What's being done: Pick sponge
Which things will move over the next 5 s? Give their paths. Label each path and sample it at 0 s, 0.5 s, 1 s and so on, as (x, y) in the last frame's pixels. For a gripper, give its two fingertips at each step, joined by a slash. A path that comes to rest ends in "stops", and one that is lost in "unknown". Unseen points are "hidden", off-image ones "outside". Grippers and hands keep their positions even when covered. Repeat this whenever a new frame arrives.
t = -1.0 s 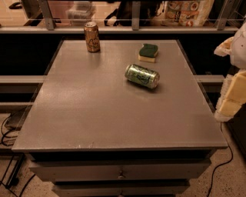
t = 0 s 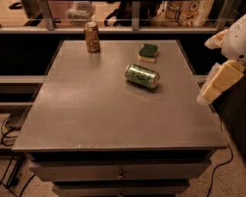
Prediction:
robot gripper: (201, 101)/(201, 92) (186, 82)/(188, 73) (179, 75)/(181, 66) (172, 72)/(174, 64) (158, 66)/(161, 58) (147, 61)/(151, 53) (143, 58)/(146, 51) (141, 58)/(145, 50) (139, 59)/(142, 51) (139, 57)/(142, 51) (140, 55)/(142, 51)

